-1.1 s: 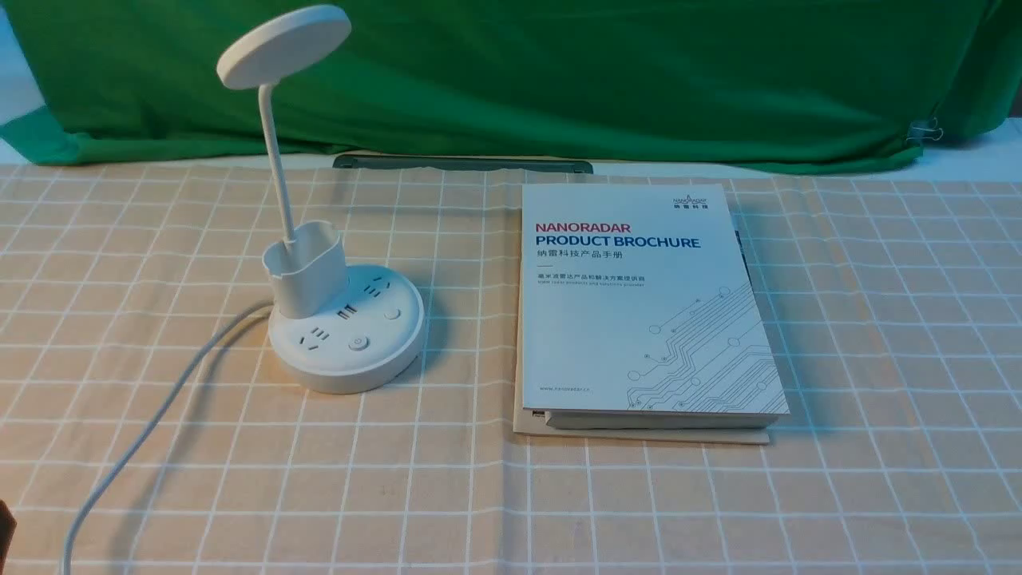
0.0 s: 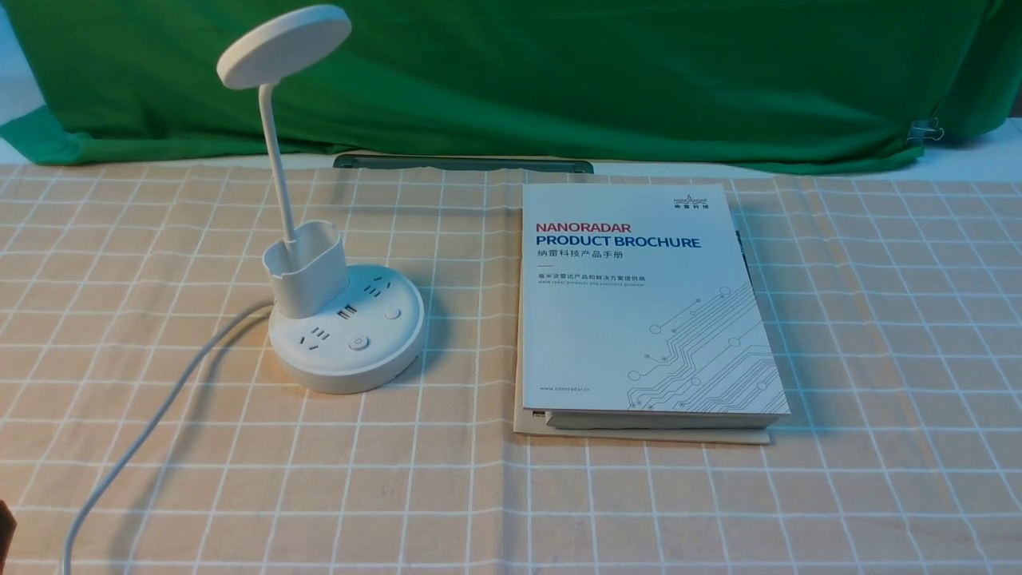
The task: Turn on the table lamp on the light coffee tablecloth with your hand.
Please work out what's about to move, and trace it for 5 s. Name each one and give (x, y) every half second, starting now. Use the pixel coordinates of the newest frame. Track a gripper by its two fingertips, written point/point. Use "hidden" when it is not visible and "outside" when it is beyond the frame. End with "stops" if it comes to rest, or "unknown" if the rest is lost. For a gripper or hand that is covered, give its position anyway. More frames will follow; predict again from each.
robot's left gripper: outside outside outside outside (361, 368)/(361, 368) (405, 308)/(405, 308) (411, 317)/(411, 317) (413, 312)/(413, 312) (418, 317)/(418, 317) (435, 302)/(436, 302) (452, 394)/(453, 394)

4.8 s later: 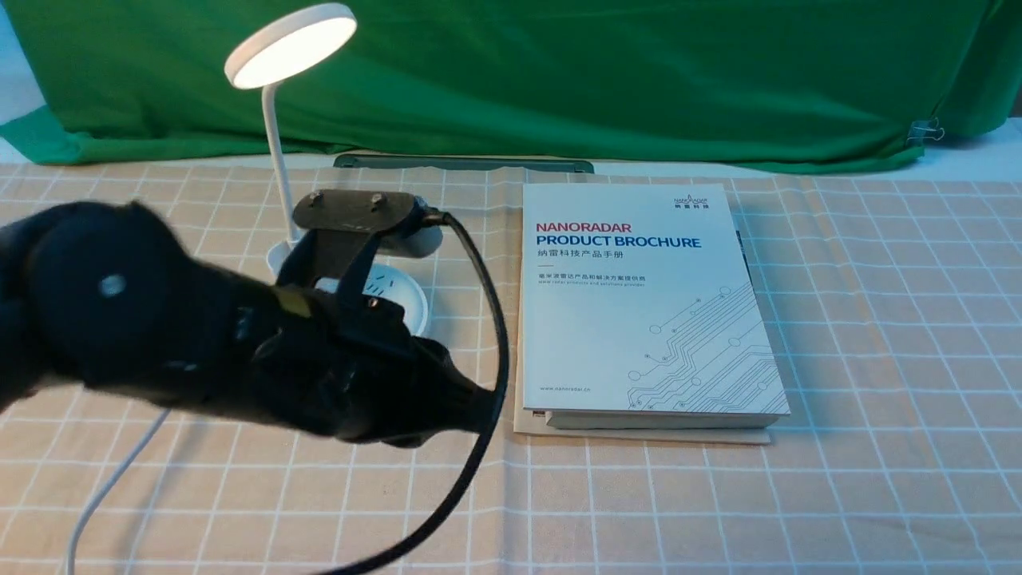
robot's left gripper: (478, 416)/(478, 416) (343, 331)/(344, 332) (64, 334)/(65, 334) (30, 513)/(31, 513) (39, 519)/(40, 519) (39, 518)/(40, 518) (39, 518)/(40, 518) (39, 518)/(40, 518) (39, 518)/(40, 518) (29, 517)/(30, 517) (13, 515)/(14, 515)

